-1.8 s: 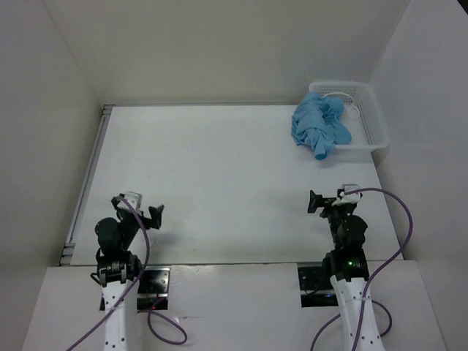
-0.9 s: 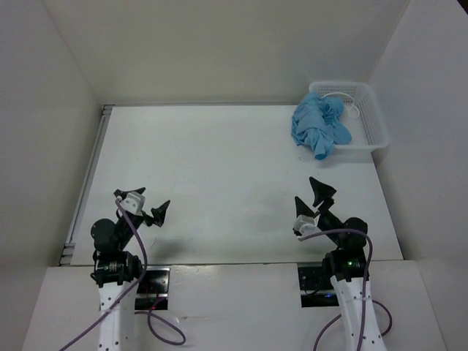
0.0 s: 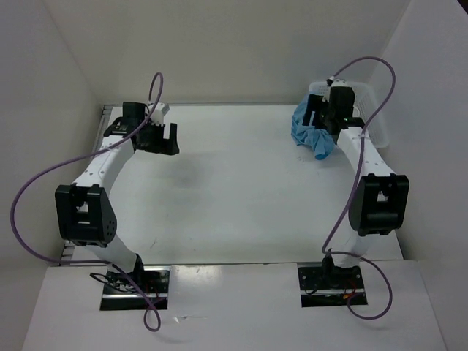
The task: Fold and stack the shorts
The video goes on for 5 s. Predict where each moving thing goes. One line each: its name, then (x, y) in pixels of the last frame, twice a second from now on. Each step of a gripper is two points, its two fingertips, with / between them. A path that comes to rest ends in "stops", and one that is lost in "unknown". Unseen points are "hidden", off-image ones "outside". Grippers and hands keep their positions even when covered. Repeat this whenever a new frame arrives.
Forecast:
light blue drawstring shorts: (319, 125) (319, 125) (319, 125) (318, 125) (316, 126) (313, 129) (292, 113) (245, 130) (233, 145) stops
robot's left gripper: (158, 147)/(179, 151) (173, 143)/(192, 147) (178, 148)/(197, 152) (178, 147)/(197, 152) (180, 140)/(199, 144) (186, 127)/(205, 134) (186, 119)/(205, 127) (165, 126)/(187, 133) (175, 175)/(195, 183) (188, 165)/(205, 170) (196, 165)/(196, 165)
robot's right gripper: (304, 118)/(323, 120) (340, 127)/(353, 136) (342, 135)/(343, 135) (343, 130)/(343, 130) (340, 110)/(340, 110) (334, 90)/(334, 90) outside (256, 47)/(256, 47) (258, 111)/(258, 111) (262, 113)/(262, 113) (268, 108)/(268, 108)

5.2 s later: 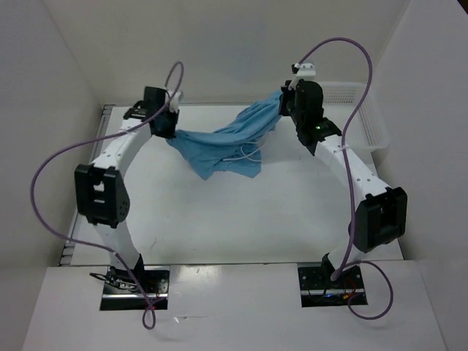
light blue drawstring shorts: (230, 142) (232, 127) (208, 149) (209, 173) (209, 171) (209, 171) (209, 171) (209, 172) (209, 169) (215, 139) (225, 153)
robot's left gripper: (175, 136)/(175, 136) (135, 105)/(135, 105) (103, 101)/(103, 101) (147, 137)/(147, 137) (143, 122)/(159, 122) (143, 159)/(157, 158) (147, 156)/(159, 154) (156, 158)/(156, 158) (145, 150)/(145, 150) (111, 107)/(111, 107) (107, 83)/(107, 83)
robot's right gripper: (281, 97)/(281, 97) (305, 73)/(305, 73) (301, 108)/(301, 108) (266, 140)/(266, 140) (260, 112)/(276, 112) (254, 135)/(260, 134) (251, 157)/(260, 158) (249, 158)/(252, 158) (247, 146)/(247, 146) (276, 95)/(276, 95) (306, 122)/(306, 122)

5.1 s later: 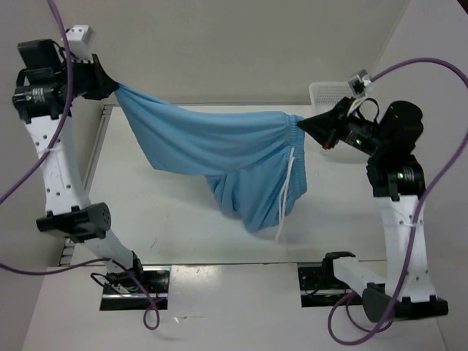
light blue drawstring shorts: (227, 159) (236, 157) (243, 156) (242, 156) (241, 156) (231, 154) (225, 152) (227, 151) (226, 150) (222, 152) (219, 161)
robot's left gripper: (119, 84)/(119, 84) (162, 96)/(164, 97) (173, 141)/(188, 143) (207, 186)/(222, 193) (219, 186)/(224, 189) (197, 157)/(198, 157) (235, 152)/(247, 161) (189, 150)/(202, 154) (204, 170)/(205, 171) (178, 160)/(179, 160) (151, 198)/(167, 201)
robot's right gripper: (299, 120)/(299, 120) (282, 118)/(294, 119) (292, 147)/(309, 147) (291, 167)/(306, 170) (288, 165)/(298, 168) (279, 169)/(279, 169) (260, 178)/(260, 178) (270, 175)/(270, 175) (270, 175)/(270, 175) (266, 170)/(267, 170) (271, 181)/(271, 181)

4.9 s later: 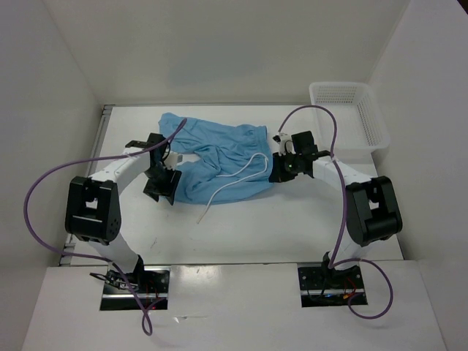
light blue drawstring shorts: (219, 161) (220, 162) (220, 162) (211, 103) (219, 150) (222, 171) (219, 181) stops
robot's left gripper: (159, 200)/(172, 203) (151, 194)/(168, 196) (168, 192)/(168, 192) (129, 68)/(129, 68) (147, 172)/(147, 172) (146, 210)/(146, 210) (139, 198)/(155, 199) (154, 171)/(169, 172) (161, 166)/(164, 166) (169, 127)/(184, 129) (183, 132)/(195, 134)
robot's right gripper: (270, 180)/(270, 180) (268, 185)/(284, 180) (273, 186)/(273, 186) (261, 83)/(261, 83) (270, 163)/(270, 163) (278, 198)/(278, 198) (284, 211)/(292, 192) (278, 203)/(284, 192) (270, 184)/(278, 174) (253, 145)/(262, 140) (256, 143)/(264, 139)

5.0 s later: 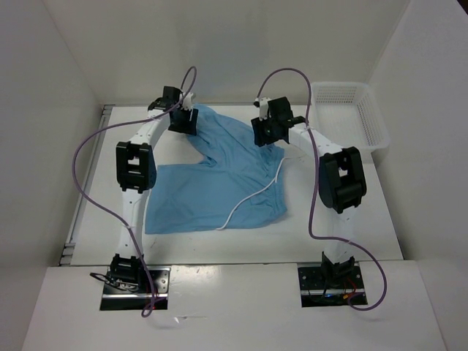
light blue drawstring shorts: (219, 181) (218, 180) (214, 179) (212, 180) (212, 180) (212, 180) (212, 179) (211, 191) (209, 200) stops
robot's left gripper: (183, 132)/(195, 134) (190, 138)/(190, 138) (163, 163)/(163, 163) (152, 119)/(169, 121) (173, 122)/(190, 125) (185, 125)/(185, 125) (178, 126)/(178, 126) (161, 157)/(161, 157) (153, 191)/(153, 191) (141, 214)/(155, 217) (145, 211)/(160, 214)
robot's right gripper: (256, 143)/(264, 139) (258, 141)/(265, 138) (260, 141)/(266, 138) (262, 136)/(270, 134) (267, 138)/(276, 134) (269, 149)/(270, 149) (273, 137)/(273, 137) (271, 160)/(271, 160) (272, 182)/(272, 182) (275, 213)/(276, 201) (274, 211)/(275, 196)

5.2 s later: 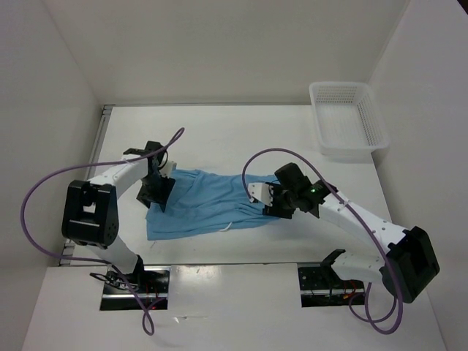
light blue drawstring shorts: (210, 203) (210, 203) (210, 202) (212, 192) (213, 181) (210, 192) (210, 196) stops
robot's left gripper: (150, 207)/(164, 210) (162, 213)/(165, 214) (165, 214)/(165, 214) (153, 148)/(153, 148) (150, 120)/(150, 120) (146, 182)/(146, 182) (147, 208)/(147, 208) (148, 220)/(148, 220) (135, 199)/(150, 201) (155, 178)/(164, 179) (162, 180)/(162, 180)
robot's right gripper: (276, 212)/(277, 198) (278, 216)/(279, 204) (277, 208)/(277, 208) (265, 161)/(265, 161) (271, 135)/(272, 135) (271, 174)/(271, 174) (276, 188)/(276, 188) (277, 193)/(277, 192) (275, 201)/(279, 184) (270, 199)/(274, 189) (275, 200)/(276, 197)

